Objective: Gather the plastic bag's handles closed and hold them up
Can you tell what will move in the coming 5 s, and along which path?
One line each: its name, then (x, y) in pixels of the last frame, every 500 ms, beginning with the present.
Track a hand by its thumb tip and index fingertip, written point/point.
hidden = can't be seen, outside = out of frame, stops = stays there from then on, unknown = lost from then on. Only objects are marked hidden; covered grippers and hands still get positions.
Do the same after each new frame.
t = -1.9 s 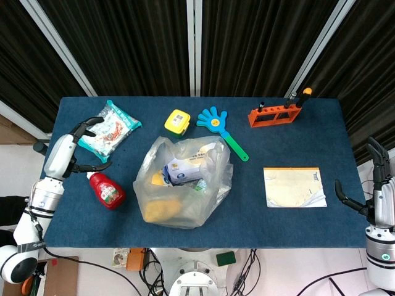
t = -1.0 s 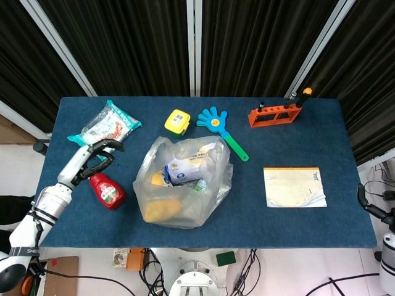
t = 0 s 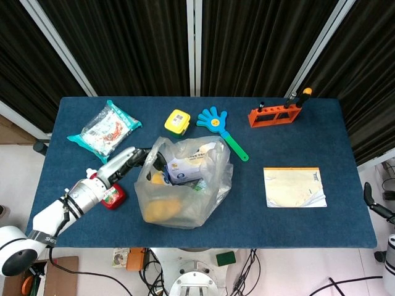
left robot hand: (149, 179)/(165, 165) (149, 138)/(175, 157) (157, 142)/(183, 163) (151, 134)/(181, 155) (148, 131)/(179, 152) (147, 130)/(177, 150) (142, 128)/(175, 148) (148, 130)/(181, 152) (152, 129)/(189, 147) (161, 133)/(194, 134) (167, 133)/(193, 131)
right robot hand: (367, 183)/(394, 147) (364, 180)/(394, 144) (351, 179)/(388, 142) (330, 176)/(364, 136) (283, 162)/(298, 117) (242, 150)/(244, 101) (221, 153)/(219, 100) (196, 153)/(188, 99) (190, 153)/(179, 98) (189, 154)/(174, 99) (193, 160)/(168, 102)

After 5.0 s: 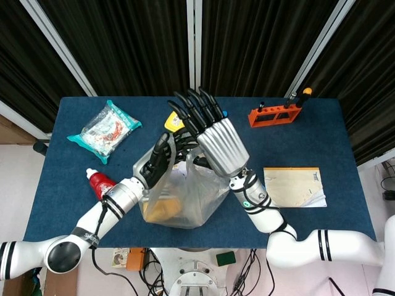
translucent plastic bag with groceries: (184, 182) (185, 182) (185, 182) (186, 181) (186, 181) (186, 180) (187, 179) (187, 178) (189, 178) stops
left robot hand: (167, 133)/(193, 131) (175, 142)/(197, 134) (169, 138)/(190, 126) (172, 144)/(199, 144) (171, 136)/(199, 140) (169, 129)/(198, 136) (169, 126)/(198, 134) (174, 125)/(202, 133) (182, 128)/(208, 137) (186, 122)/(211, 133) (189, 115)/(212, 129)
right robot hand: (193, 160)/(168, 102) (190, 152)/(168, 91) (199, 150)/(178, 89) (204, 144)/(188, 81) (198, 144)/(178, 81) (194, 144)/(172, 81) (194, 143)/(171, 81) (195, 142)/(174, 79) (198, 140)/(178, 76) stops

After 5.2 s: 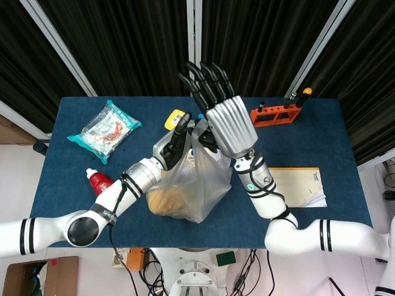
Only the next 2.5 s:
translucent plastic bag with groceries: (190, 176) (190, 176) (190, 175) (190, 173) (188, 162) (183, 150)
left robot hand: (189, 113)/(212, 128) (197, 122)/(218, 137) (193, 124)/(222, 136) (178, 110)/(207, 134) (159, 95)/(201, 116) (152, 78)/(205, 93)
right robot hand: (199, 138)/(178, 74) (199, 138)/(179, 73) (206, 132)/(190, 64) (211, 128)/(201, 67) (227, 125)/(228, 65) (250, 121)/(266, 57)

